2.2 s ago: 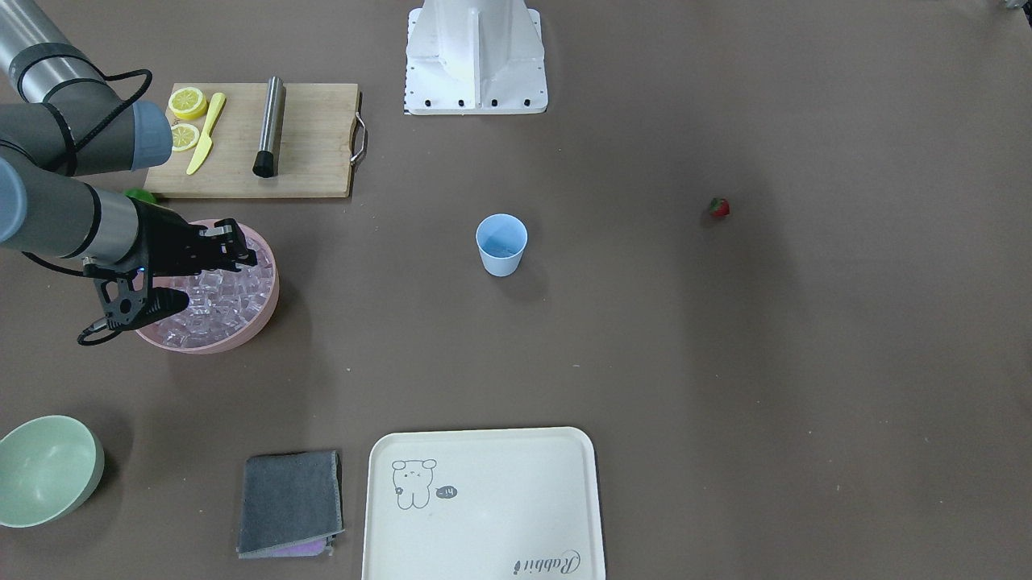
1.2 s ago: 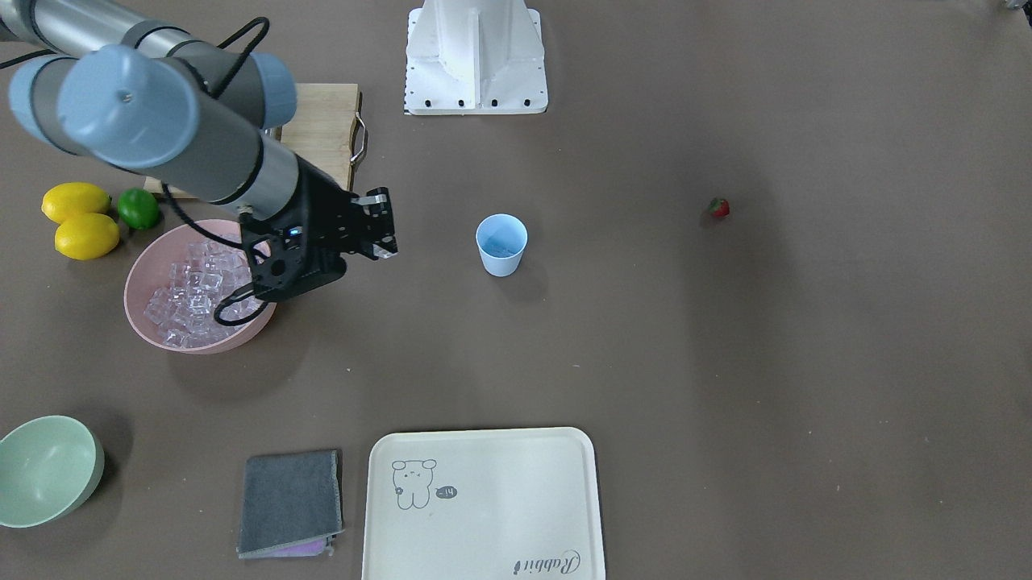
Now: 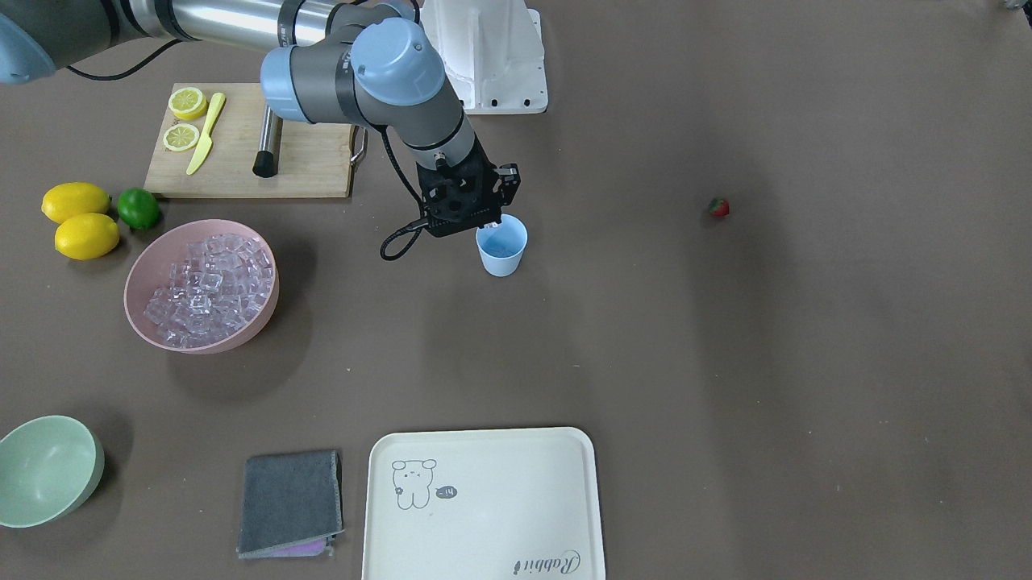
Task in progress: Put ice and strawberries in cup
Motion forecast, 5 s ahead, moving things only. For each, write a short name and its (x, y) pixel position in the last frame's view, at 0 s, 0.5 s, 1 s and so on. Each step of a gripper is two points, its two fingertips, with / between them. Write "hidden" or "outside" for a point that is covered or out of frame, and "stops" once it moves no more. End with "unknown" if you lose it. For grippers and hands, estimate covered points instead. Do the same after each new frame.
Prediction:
clear ice cube: (492, 224) (502, 242) stops
left gripper: (485, 226)/(498, 219) (484, 229)/(519, 219) (425, 252)/(475, 239) (331, 288)/(392, 271) (237, 323)/(308, 302) (158, 334)/(232, 311) (82, 341)/(156, 317) (77, 342)/(151, 319) stops
right gripper: outside outside outside outside (1005, 288)/(1030, 295) (896, 259)/(936, 264) (772, 225)/(828, 230) (742, 220)/(793, 225) (715, 215)/(760, 221) (706, 213)/(740, 219) (715, 213)/(734, 218)

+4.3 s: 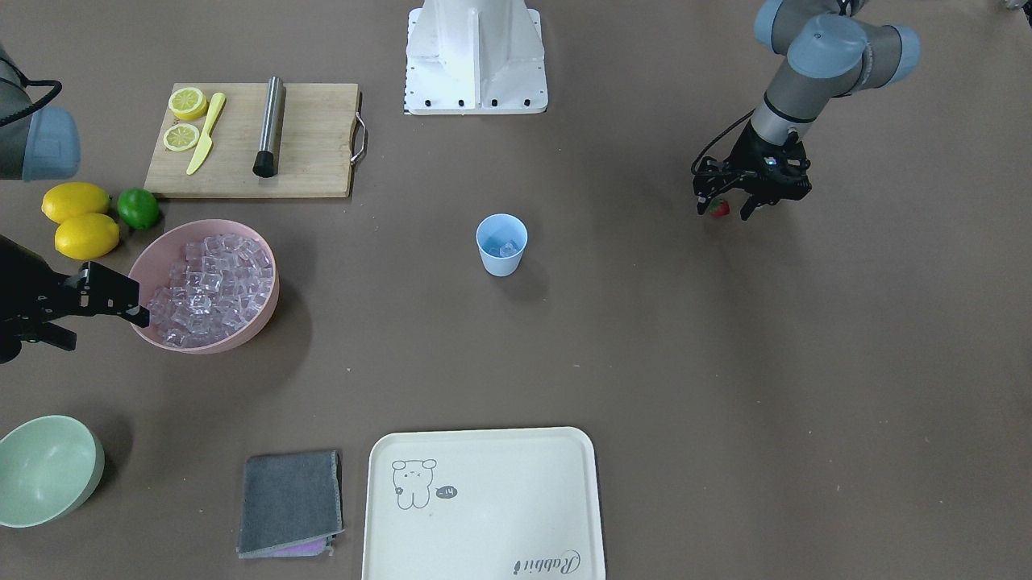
red strawberry: (719, 208) hidden hidden hidden hidden (722, 205) (723, 203) (724, 202) (692, 200) (656, 199) (610, 198)
left gripper: (74, 343)/(147, 321) (72, 343)/(145, 321) (70, 343)/(144, 322) (69, 343)/(141, 322) (66, 343)/(139, 323) (63, 343)/(137, 324) (61, 343)/(135, 324) (58, 343)/(133, 324) (51, 344)/(125, 325) (43, 344)/(118, 326) (35, 344)/(109, 326)
right gripper: (701, 213)/(743, 219) (710, 213)/(737, 218) (719, 213)/(730, 218) (719, 215)/(735, 218) (713, 212)/(741, 216) (708, 209)/(747, 213) (710, 206)/(742, 211) (714, 203)/(735, 208) (682, 201)/(703, 206) (645, 198)/(667, 204) (599, 197)/(621, 203)

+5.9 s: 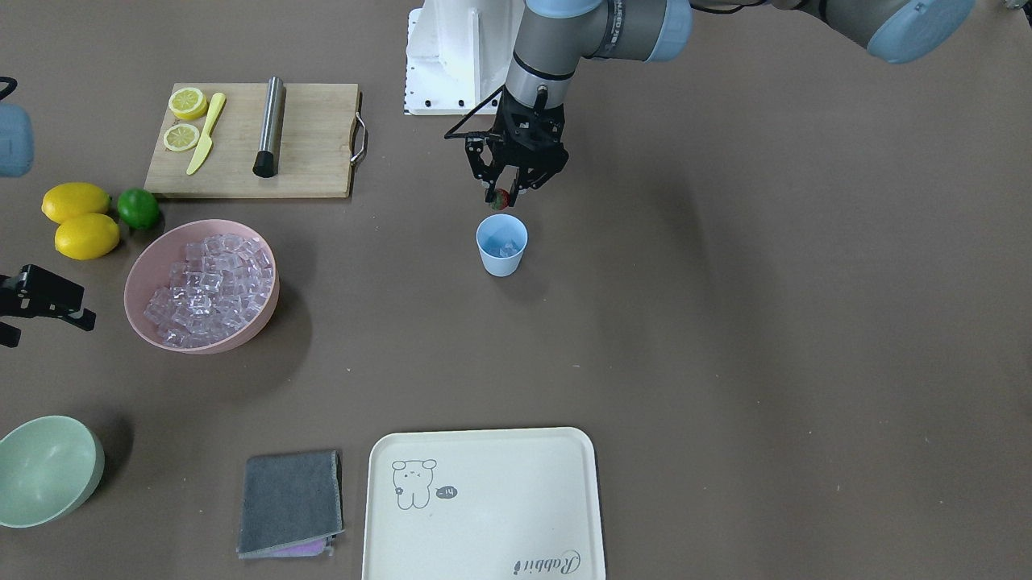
red strawberry: (501, 198) (503, 218) (505, 239) (504, 248) stops
left gripper: (18, 340)/(93, 324) (16, 342)/(92, 326) (15, 344)/(90, 328) (12, 346)/(81, 330) (6, 348)/(68, 331) (1, 351)/(54, 333) outside outside outside outside outside
right gripper: (490, 200)/(511, 203) (486, 213)/(518, 218) (481, 226)/(526, 233) (540, 248)/(595, 254) (654, 279)/(720, 280) (769, 309)/(846, 305) (928, 296)/(987, 291) outside outside outside outside

